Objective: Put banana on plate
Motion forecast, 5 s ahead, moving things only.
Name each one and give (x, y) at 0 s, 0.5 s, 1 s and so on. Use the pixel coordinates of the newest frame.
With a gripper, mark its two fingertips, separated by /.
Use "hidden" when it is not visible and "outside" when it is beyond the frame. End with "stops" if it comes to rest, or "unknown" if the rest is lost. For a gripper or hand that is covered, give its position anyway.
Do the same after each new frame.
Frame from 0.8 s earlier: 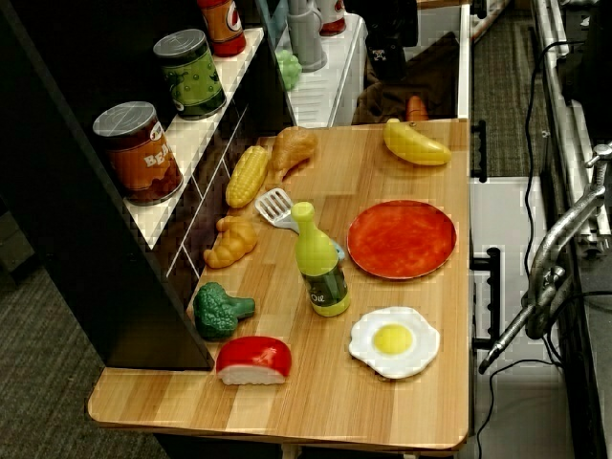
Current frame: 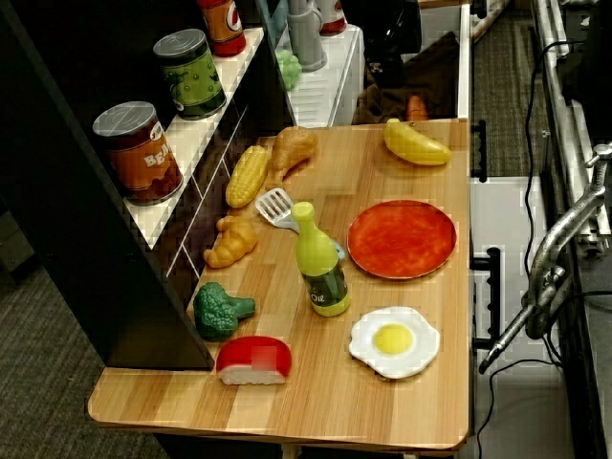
yellow banana: (414, 145) (414, 145) (414, 145) (414, 146) (412, 148) (410, 150) (407, 140) (402, 112) (385, 131) (364, 161) (357, 190)
black robot gripper: (390, 86)/(411, 52) (387, 102)/(412, 65) (389, 118)/(416, 82) (400, 135)/(422, 101) (415, 152)/(430, 117) (431, 168)/(437, 133) (440, 167)/(442, 131) (441, 139)/(441, 104) (428, 156)/(427, 120) (411, 185)/(410, 148) (404, 208)/(401, 168)

